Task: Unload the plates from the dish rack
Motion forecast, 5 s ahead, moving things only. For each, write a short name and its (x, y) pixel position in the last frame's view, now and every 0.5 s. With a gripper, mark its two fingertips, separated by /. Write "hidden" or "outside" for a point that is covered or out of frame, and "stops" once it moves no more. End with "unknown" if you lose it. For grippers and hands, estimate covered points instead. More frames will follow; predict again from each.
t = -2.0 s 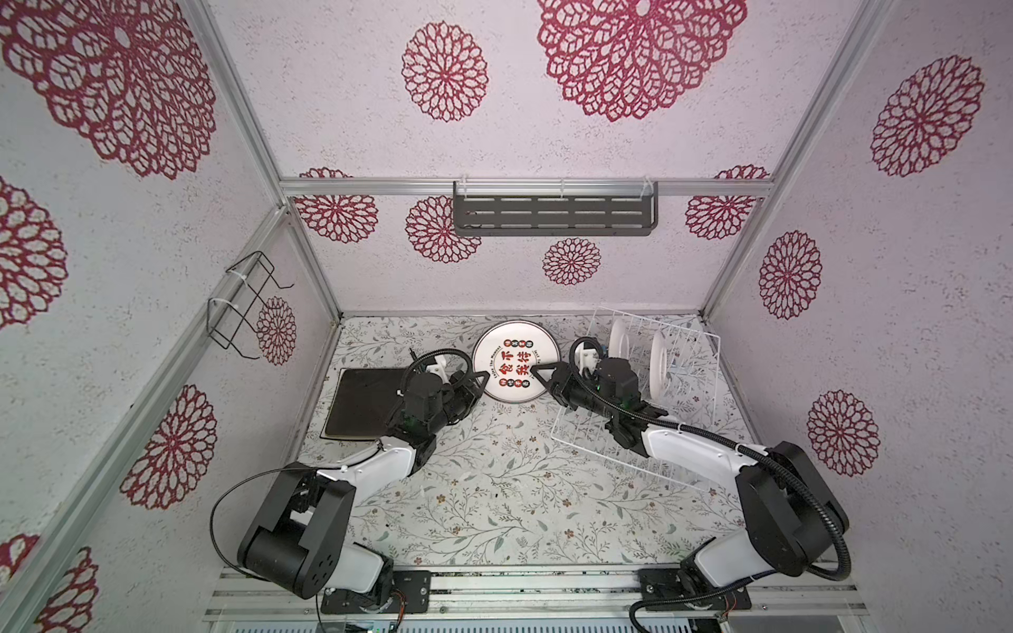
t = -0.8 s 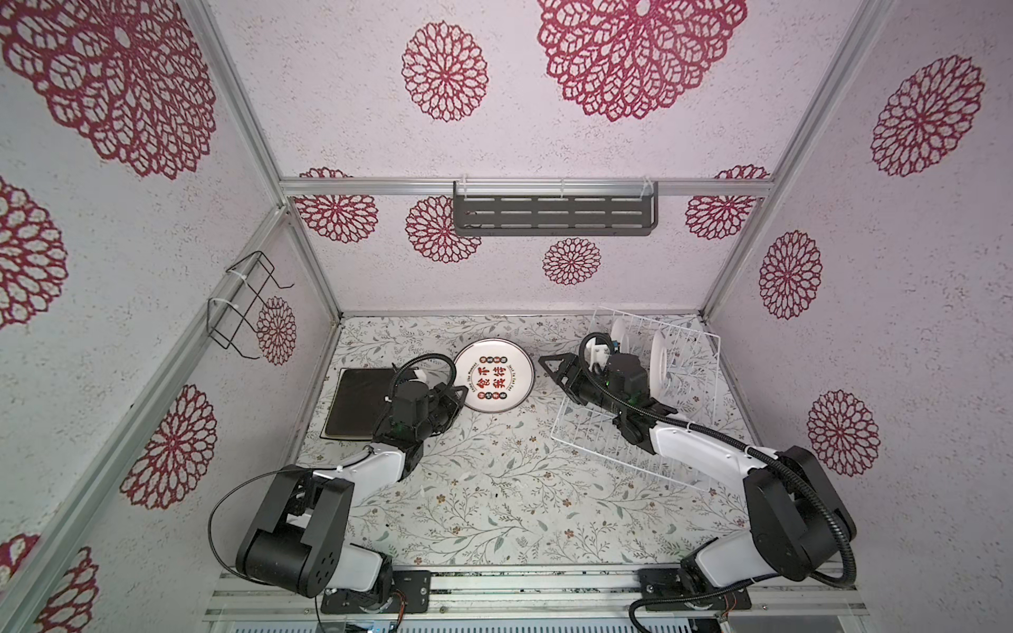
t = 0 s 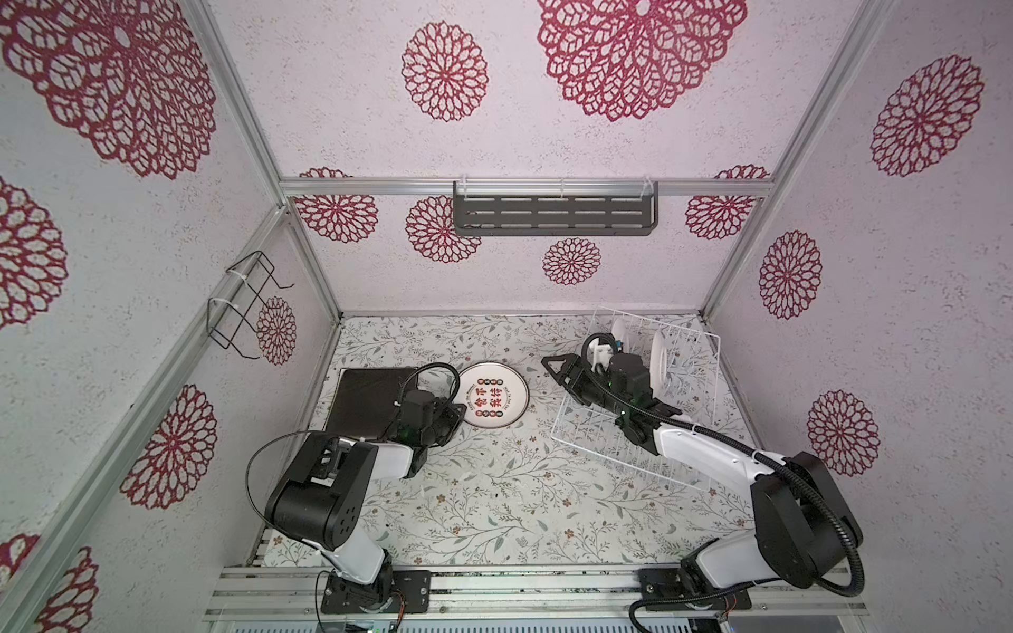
robot's left gripper: (464, 409)/(465, 407) (462, 412)/(463, 410) (461, 415)/(462, 413) (460, 418)/(463, 413) (456, 421)/(466, 403) (448, 425)/(464, 400) (440, 415)/(460, 389) (444, 397)/(466, 372) (449, 400)/(471, 375) stops
robot's right gripper: (543, 360)/(557, 375) (544, 361)/(558, 376) (544, 362)/(559, 377) (544, 363)/(559, 377) (545, 363)/(560, 378) (569, 354)/(595, 369) (624, 353)/(664, 367) (636, 356)/(667, 362) (649, 362)/(672, 366) (651, 366)/(666, 370) (654, 366)/(663, 368)

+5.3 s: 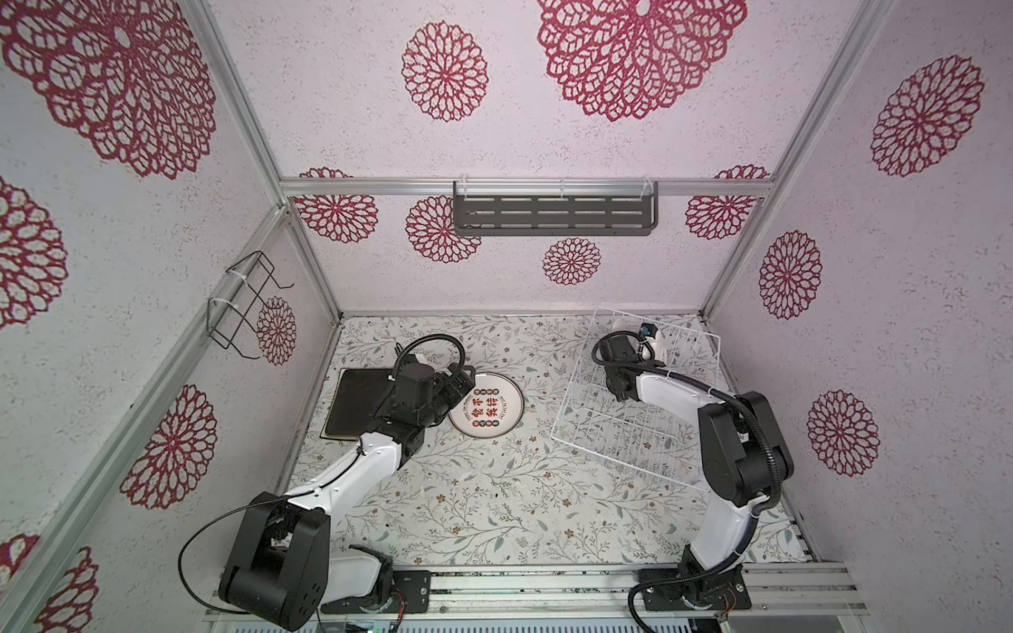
green-rimmed white plate: (658, 362) (659, 361) (661, 359) (663, 354) (668, 340) (672, 328) (655, 331) (622, 339) (582, 340) (559, 343) (546, 346)
robot's left gripper: (452, 393)/(474, 369) (451, 392)/(473, 368) (450, 394)/(472, 370) (450, 395)/(472, 371) (452, 395)/(473, 371) (455, 394)/(477, 370) (461, 390)/(481, 367) (465, 388)/(484, 364) (471, 379)/(488, 357) (483, 379)/(499, 358) (499, 377)/(512, 360)
robot's right gripper: (656, 367)/(663, 369) (661, 369)/(665, 369) (662, 368)/(666, 368) (665, 360)/(669, 361) (671, 344)/(674, 345) (682, 342)/(686, 343) (668, 347)/(672, 349) (639, 353)/(642, 355) (597, 359)/(599, 361) (573, 361)/(574, 363) (560, 366)/(562, 368)

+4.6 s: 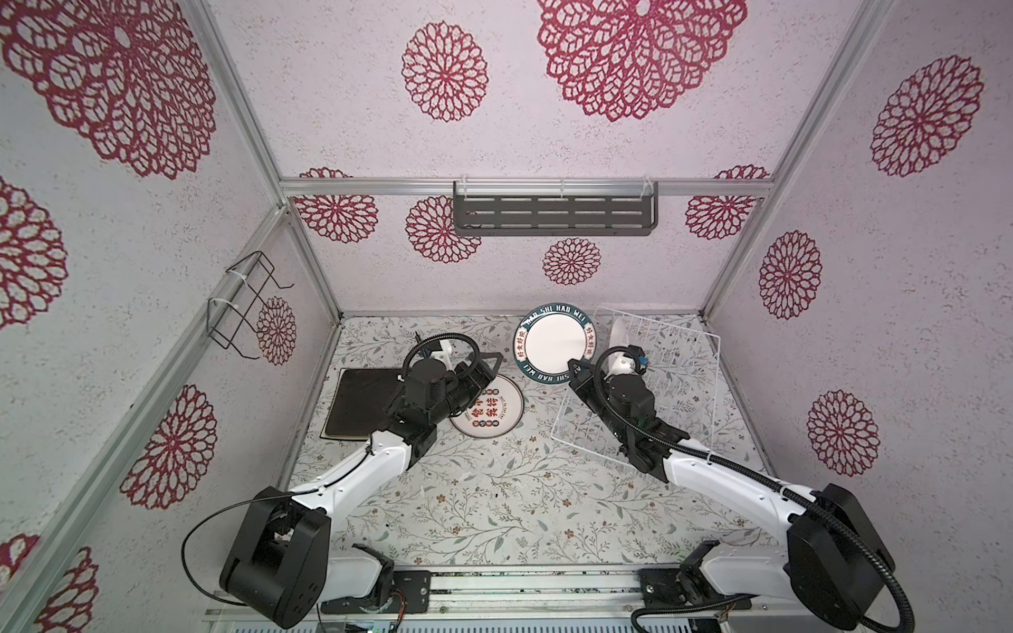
green-rimmed white plate: (554, 343) (544, 347) (540, 344) (537, 346) (535, 347) (520, 353) (497, 366) (484, 383) (488, 400) stops
robot's left gripper: (487, 377)/(502, 356) (501, 376)/(513, 361) (508, 371)/(516, 360) (511, 366)/(514, 362) (511, 366)/(512, 364) (495, 370)/(497, 368) (467, 383)/(468, 381) (462, 397)/(463, 395) (462, 412)/(464, 410) stops
robot's right gripper: (569, 362)/(571, 364) (560, 366)/(561, 368) (555, 363)/(556, 365) (551, 364)/(552, 366) (548, 358)/(556, 371) (561, 351)/(574, 369) (579, 349)/(596, 368) (583, 355)/(602, 373) stops

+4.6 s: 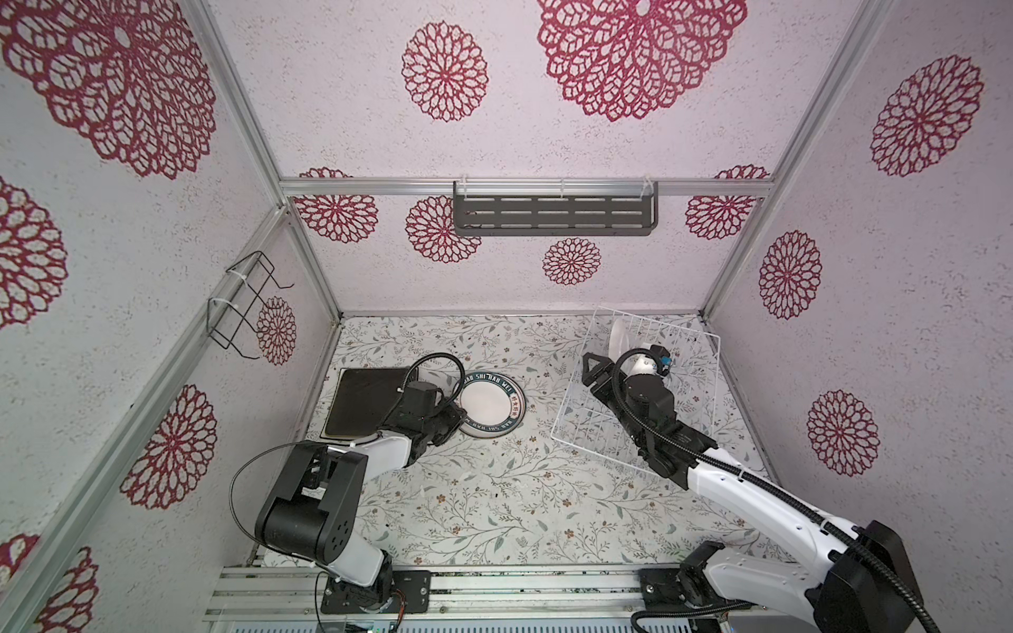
robot's left gripper: (463, 414)/(465, 412) (461, 417)/(467, 410) (458, 417)/(469, 404) (453, 421)/(471, 403) (452, 420)/(474, 399) (453, 417)/(475, 395) (457, 408)/(478, 387) stops
robot's right gripper: (586, 356)/(606, 374) (587, 355)/(607, 373) (588, 355)/(608, 374) (592, 354)/(612, 372) (594, 356)/(614, 375) (598, 359)/(620, 377) (599, 344)/(636, 357) (604, 347)/(634, 353) (607, 353)/(626, 355) (614, 354)/(629, 356) (617, 354)/(627, 355)

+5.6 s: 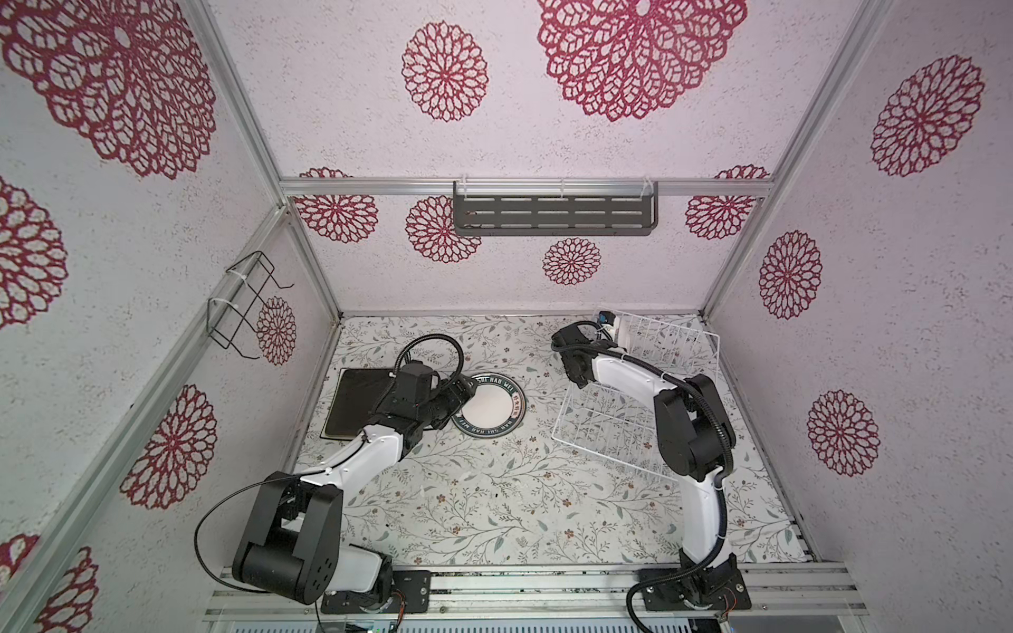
green-rimmed white plate: (620, 350) (620, 350) (622, 345) (623, 340) (623, 331) (619, 322) (609, 320) (587, 329) (559, 343) (541, 345) (524, 347)
robot's left gripper: (457, 404)/(477, 382) (456, 404)/(477, 382) (455, 401)/(476, 379) (455, 401)/(476, 379) (456, 401)/(477, 379) (458, 399)/(479, 377) (462, 395)/(483, 373) (472, 389)/(490, 368) (479, 384)/(495, 362) stops
robot's right gripper: (623, 354)/(626, 355) (623, 353)/(626, 353) (623, 353)/(626, 353) (626, 345)/(629, 346) (625, 339)/(628, 339) (627, 331)/(631, 332) (622, 331)/(626, 332) (601, 344)/(605, 345) (575, 359)/(578, 360) (548, 362)/(551, 364) (545, 361)/(547, 363)

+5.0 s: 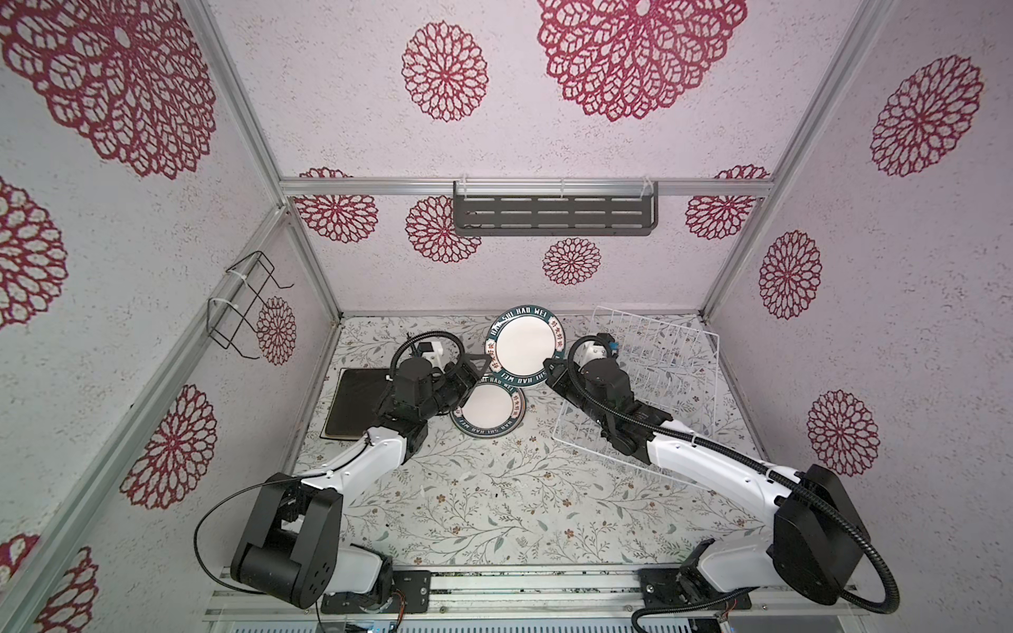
green-rimmed white plate: (524, 347) (521, 349) (514, 352) (512, 353) (506, 358) (494, 361) (489, 369) (489, 381) (489, 389) (489, 398) (488, 403)
robot's left gripper: (478, 377)/(491, 358) (482, 373)/(491, 355) (482, 376)/(489, 362) (482, 372)/(485, 366) (480, 373)/(481, 371) (467, 373)/(467, 371) (464, 383)/(465, 381) (464, 396)/(465, 394) (464, 400)/(465, 398) (463, 406)/(464, 404) (462, 412)/(463, 410)
robot's right gripper: (545, 361)/(547, 363) (542, 365)/(544, 367) (534, 368)/(536, 370) (532, 369)/(534, 371) (526, 361)/(539, 375) (545, 354)/(562, 374) (553, 360)/(576, 378) (552, 368)/(577, 384) (544, 379)/(570, 394) stops

